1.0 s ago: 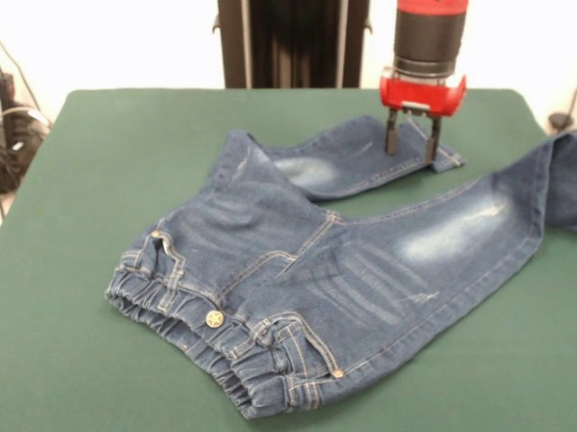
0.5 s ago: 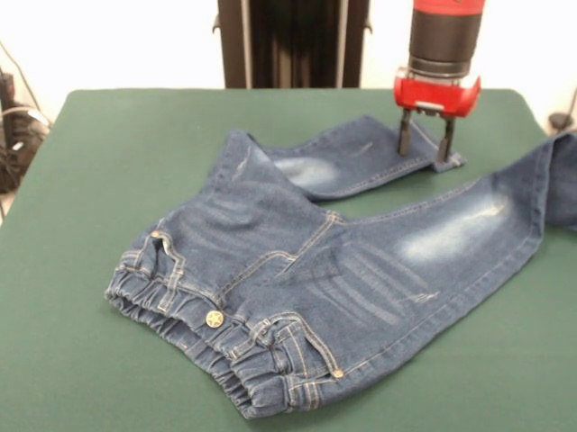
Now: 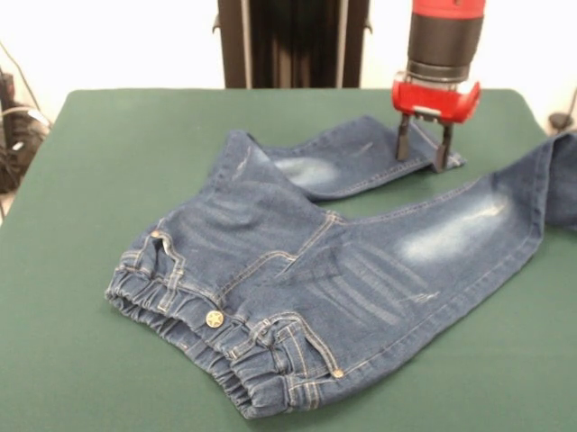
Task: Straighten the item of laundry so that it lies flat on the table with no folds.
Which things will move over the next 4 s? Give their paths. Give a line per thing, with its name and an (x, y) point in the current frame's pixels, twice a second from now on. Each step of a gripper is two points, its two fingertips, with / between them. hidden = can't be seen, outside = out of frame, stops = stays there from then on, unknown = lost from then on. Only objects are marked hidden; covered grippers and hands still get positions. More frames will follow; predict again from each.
gripper: (441, 169)/(412, 161) (432, 174)/(403, 167) (423, 170)/(394, 164) (418, 156)/(388, 151) (413, 144)/(383, 139) (395, 134)/(365, 129) (396, 126)/(366, 123) (413, 128)/(382, 126) (419, 141)/(389, 138)

